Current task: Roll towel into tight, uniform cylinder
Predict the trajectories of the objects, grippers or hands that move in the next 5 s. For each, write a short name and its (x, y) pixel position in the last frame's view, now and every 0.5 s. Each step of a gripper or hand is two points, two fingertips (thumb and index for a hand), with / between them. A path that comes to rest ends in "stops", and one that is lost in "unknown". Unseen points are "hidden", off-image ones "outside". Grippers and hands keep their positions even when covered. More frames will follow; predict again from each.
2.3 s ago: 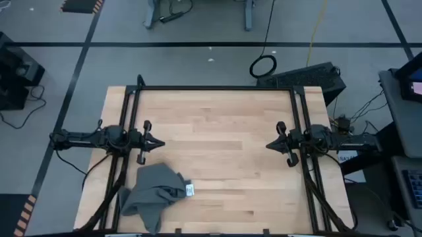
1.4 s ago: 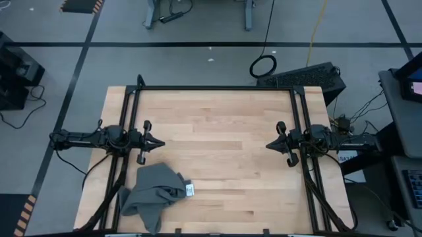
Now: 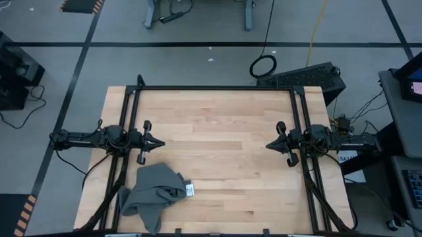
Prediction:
human hand: outside outside outside outside outside outside outside outside outside (251, 26)/(255, 32) (134, 34)/(138, 40)
robot's left gripper: (166, 144)/(166, 145) (166, 144)/(166, 145) (166, 144)/(166, 145) (166, 144)/(166, 145) (166, 142)/(165, 143) (152, 121)/(152, 122) (160, 131)/(159, 132) (173, 137)/(173, 139) (178, 156)/(175, 166) (179, 181)/(175, 192) (179, 187)/(176, 198)
robot's right gripper: (266, 147)/(266, 147) (266, 147)/(266, 147) (266, 147)/(266, 147) (266, 147)/(266, 147) (265, 146)/(265, 146) (264, 138)/(264, 138) (268, 132)/(268, 132) (268, 126)/(268, 126) (255, 133)/(255, 133) (249, 140)/(249, 140) (240, 159)/(240, 159)

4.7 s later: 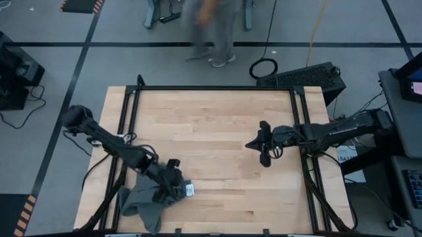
grey towel: (154, 194) (154, 194) (154, 194) (154, 193) (154, 192) (162, 184) (183, 155) (184, 157) stops
human hand: (197, 20)/(200, 26) (92, 43)/(97, 50) outside outside outside outside outside outside outside outside outside
robot's left gripper: (181, 183)/(177, 195) (179, 188)/(176, 197) (179, 186)/(179, 187) (181, 180)/(179, 191) (175, 179)/(174, 182) (182, 160)/(182, 160) (190, 133)/(190, 134) (194, 138)/(194, 139) (198, 141)/(198, 141) (182, 149)/(184, 156) (174, 159)/(176, 166)
robot's right gripper: (245, 147)/(245, 147) (237, 166)/(237, 166) (237, 177)/(237, 177) (235, 177)/(235, 177) (232, 173)/(232, 173) (224, 163)/(224, 162) (211, 153)/(214, 144) (202, 150)/(205, 141) (204, 146)/(204, 145) stops

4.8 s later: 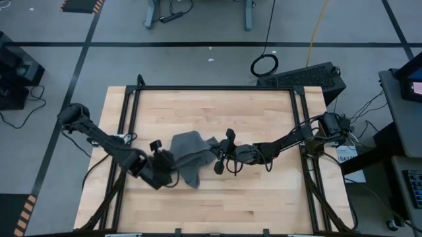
grey towel: (184, 159) (184, 159) (184, 158) (187, 157) (192, 159) (192, 160) (193, 160) (193, 160) (193, 160) (192, 160) (189, 160)
robot's left gripper: (174, 156)/(176, 163) (177, 158)/(179, 164) (173, 152)/(173, 152) (168, 146)/(168, 146) (181, 159)/(181, 159) (184, 155)/(184, 156) (186, 155)/(186, 155) (191, 159)/(191, 159) (191, 159)/(191, 159) (185, 152)/(186, 159) (187, 162)/(188, 169)
robot's right gripper: (206, 146)/(206, 146) (206, 146)/(206, 146) (206, 146)/(206, 146) (208, 155)/(210, 151) (204, 169)/(207, 158) (199, 167)/(202, 155) (195, 164)/(198, 153) (198, 156)/(200, 150) (200, 154)/(200, 154) (205, 153)/(205, 153) (206, 153)/(206, 152)

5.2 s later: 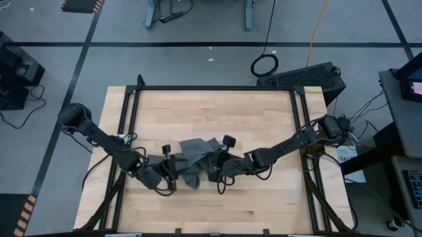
grey towel: (188, 161) (188, 161) (188, 161) (188, 161) (188, 161) (188, 161) (189, 161) (189, 161) (188, 145) (189, 142) (187, 140)
robot's left gripper: (189, 160)/(190, 168) (194, 158)/(194, 160) (195, 157)/(195, 158) (196, 156)/(196, 156) (196, 155)/(196, 156) (188, 146)/(189, 153) (182, 141)/(183, 148) (189, 141)/(189, 141) (183, 118)/(183, 118) (174, 111)/(174, 111) (180, 136)/(180, 137)
robot's right gripper: (206, 153)/(206, 153) (208, 154)/(208, 154) (210, 163)/(212, 156) (198, 164)/(202, 152) (198, 157)/(199, 155) (213, 154)/(213, 154) (213, 156)/(213, 156) (213, 156)/(213, 156) (210, 145)/(210, 145) (215, 136)/(215, 136) (216, 141)/(217, 141)

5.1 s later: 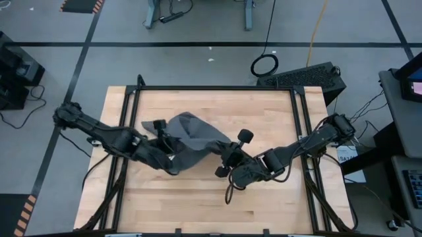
robot's left gripper: (181, 139)/(182, 140) (174, 152)/(175, 159) (179, 160)/(181, 167) (184, 163)/(186, 170) (189, 164)/(191, 171) (190, 163)/(192, 170) (189, 153)/(189, 153) (179, 131)/(179, 131) (180, 134)/(180, 134) (179, 132)/(179, 132) (179, 129)/(179, 129)
robot's right gripper: (217, 141)/(217, 141) (221, 140)/(221, 140) (221, 139)/(221, 139) (220, 140)/(220, 140) (219, 140)/(220, 140) (219, 140)/(220, 140) (219, 141)/(219, 141) (219, 143)/(219, 143) (218, 145)/(218, 144) (218, 148)/(218, 148) (218, 166)/(218, 166)

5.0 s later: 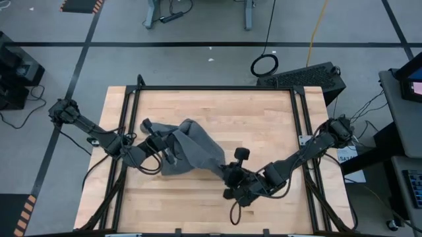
robot's left gripper: (179, 129)/(179, 129) (180, 128)/(180, 128) (184, 136)/(184, 136) (187, 144)/(187, 144) (187, 147)/(187, 147) (187, 147)/(187, 147) (178, 154)/(179, 162) (174, 161)/(176, 170) (183, 153)/(186, 162) (192, 153)/(192, 154) (197, 154)/(197, 154)
robot's right gripper: (218, 166)/(218, 166) (212, 181)/(212, 177) (208, 195)/(208, 184) (202, 187)/(203, 175) (193, 168)/(195, 157) (194, 159)/(194, 159) (201, 158)/(201, 158) (200, 153)/(200, 153) (202, 153)/(202, 153) (209, 153)/(209, 153) (220, 162)/(221, 157)

